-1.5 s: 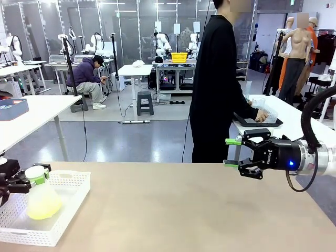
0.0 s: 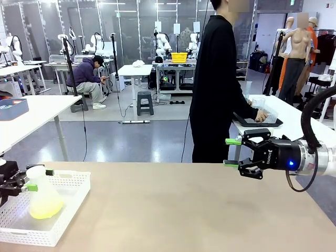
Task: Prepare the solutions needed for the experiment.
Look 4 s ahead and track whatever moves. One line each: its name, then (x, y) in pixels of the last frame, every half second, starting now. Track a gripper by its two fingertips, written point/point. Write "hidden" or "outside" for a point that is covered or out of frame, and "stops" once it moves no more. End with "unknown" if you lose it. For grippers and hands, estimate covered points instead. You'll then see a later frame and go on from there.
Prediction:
grey plastic bin: (10, 109) (10, 109) (10, 109) (10, 109) (10, 109) (10, 109) (6, 101) (1, 83) hidden
robot's left gripper: (38, 188)/(53, 173) (38, 188)/(53, 173) (35, 188)/(50, 173) (8, 184)/(24, 169) outside/(6, 158) outside/(8, 159) outside/(9, 167) outside/(22, 173) (9, 150)/(30, 176)

